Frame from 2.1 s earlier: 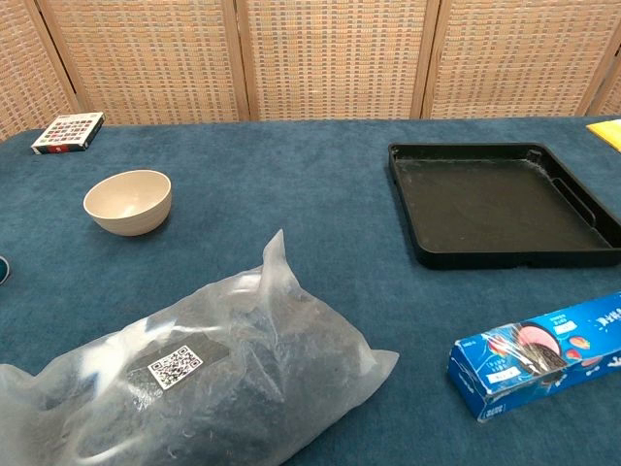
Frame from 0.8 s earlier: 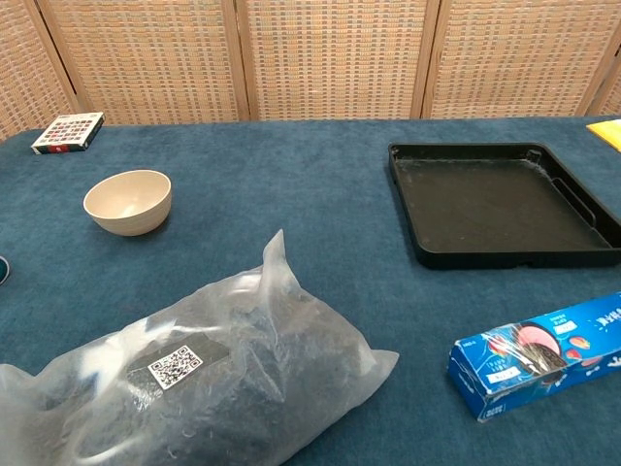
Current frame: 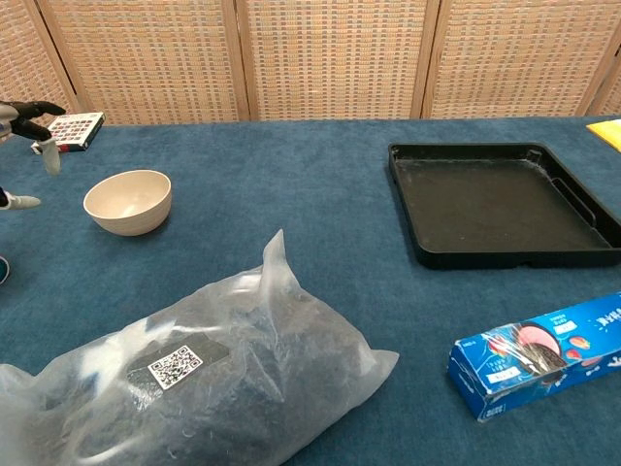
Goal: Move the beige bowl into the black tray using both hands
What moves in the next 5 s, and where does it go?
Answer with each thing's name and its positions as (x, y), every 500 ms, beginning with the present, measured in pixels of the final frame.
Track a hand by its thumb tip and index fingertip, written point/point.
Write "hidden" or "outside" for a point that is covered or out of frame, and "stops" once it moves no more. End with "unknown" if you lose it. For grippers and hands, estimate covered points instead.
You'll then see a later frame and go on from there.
beige bowl: (128, 202) (128, 202) (129, 201) (137, 196) (167, 159) (257, 148) (313, 166) (325, 184) (322, 188) stops
left robot hand: (39, 202)/(54, 173) (83, 227)/(96, 206) (106, 226)/(111, 213) (110, 221)/(113, 212) (139, 185)/(142, 176) (231, 172)/(234, 163) (287, 185)/(290, 176) (283, 187)/(298, 152) (250, 167)/(287, 74) (55, 158)/(69, 25) outside

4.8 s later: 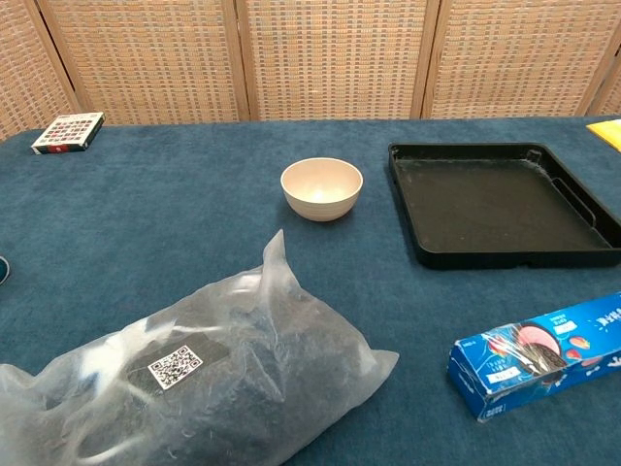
beige bowl: (321, 188) (321, 188) (321, 188) (321, 188) (321, 188) (321, 188) (321, 188) (323, 188) (331, 184) (332, 173) (365, 144)
right robot hand: outside outside (557, 160)/(520, 86) (434, 179)/(409, 128) (380, 193)/(360, 153) (350, 213)/(338, 181) (338, 216)/(331, 193) (333, 215)/(329, 198) (334, 210)/(335, 197) (337, 200)/(339, 187) (375, 171)/(376, 158)

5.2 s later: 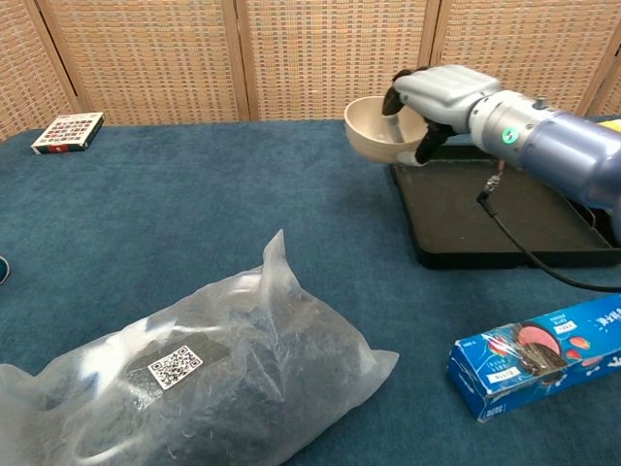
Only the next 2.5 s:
beige bowl: (387, 129) (501, 149) (511, 169) (525, 184) stops
right robot hand: (399, 156)/(400, 143) (510, 176)/(512, 162) (521, 193)/(524, 179) (532, 205)/(533, 190) (546, 196)/(519, 130) outside

